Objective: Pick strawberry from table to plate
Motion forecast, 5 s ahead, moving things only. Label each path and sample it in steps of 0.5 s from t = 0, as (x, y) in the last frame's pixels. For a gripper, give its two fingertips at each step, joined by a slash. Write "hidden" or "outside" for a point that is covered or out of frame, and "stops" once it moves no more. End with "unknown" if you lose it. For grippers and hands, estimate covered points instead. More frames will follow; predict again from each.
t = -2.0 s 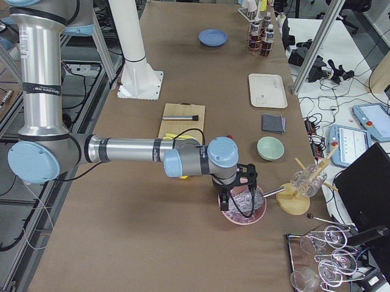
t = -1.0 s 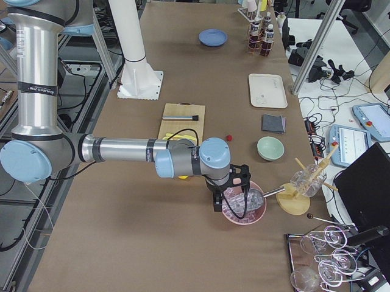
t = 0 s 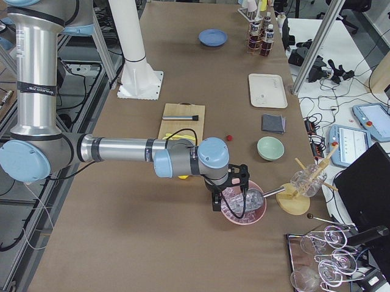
left gripper: outside outside outside outside outside outside outside (220, 20)/(220, 18) (217, 27)/(217, 26) (214, 34)/(214, 33) (220, 29)/(220, 27)
right gripper: (216, 211)/(216, 206) (217, 211)/(217, 205) (217, 210)/(217, 205) (219, 205)/(219, 199) (222, 198)/(222, 193) (225, 185)/(225, 180) (228, 170)/(228, 166) (231, 158)/(231, 153) (233, 155)/(233, 151) (235, 152)/(234, 148) (237, 145)/(237, 141)

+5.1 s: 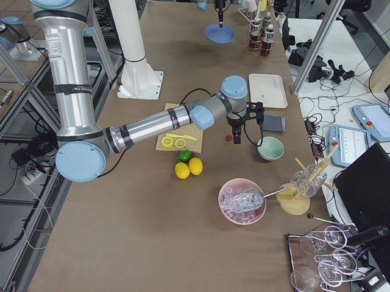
red strawberry: (229, 138) (229, 138) (229, 138) (229, 138) (229, 138) hidden hidden hidden hidden (232, 132) (236, 112)
blue plate: (219, 33) (216, 50) (212, 66) (206, 77) (200, 85) stops
left gripper: (221, 27)/(221, 26) (217, 43)/(217, 42) (212, 58)/(212, 57) (206, 69)/(206, 67) (199, 77)/(199, 75) (202, 75)/(201, 73) (205, 73)/(204, 71) (207, 71)/(207, 69) (210, 69)/(209, 67) (213, 65)/(213, 63) (220, 58)/(220, 56)
right gripper: (237, 144)/(237, 140) (237, 137)/(237, 133) (238, 131)/(238, 127) (235, 132)/(235, 128) (232, 135)/(232, 131) (230, 138)/(230, 134) (228, 142)/(228, 137) (229, 141)/(229, 137) (230, 139)/(230, 136) (232, 134)/(232, 131) (236, 113)/(236, 111)

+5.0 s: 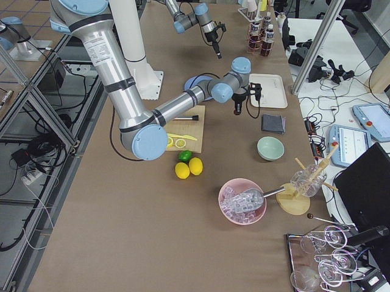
red strawberry: (237, 113) (222, 102) (207, 92) (199, 86) (200, 88) stops
left gripper: (220, 59)/(220, 57) (222, 49)/(222, 47) (224, 39)/(224, 37) (226, 31)/(226, 29) (227, 24)/(227, 23) (229, 18)/(229, 16) (230, 14)/(230, 12) outside outside outside outside
right gripper: (237, 114)/(237, 112) (222, 104)/(222, 101) (207, 93)/(207, 91) (200, 87)/(200, 85) (203, 86)/(203, 83) (206, 85)/(206, 82) (210, 97)/(211, 94) (219, 138)/(220, 134) (226, 177)/(228, 172) (226, 190)/(227, 185) (225, 204)/(226, 199)

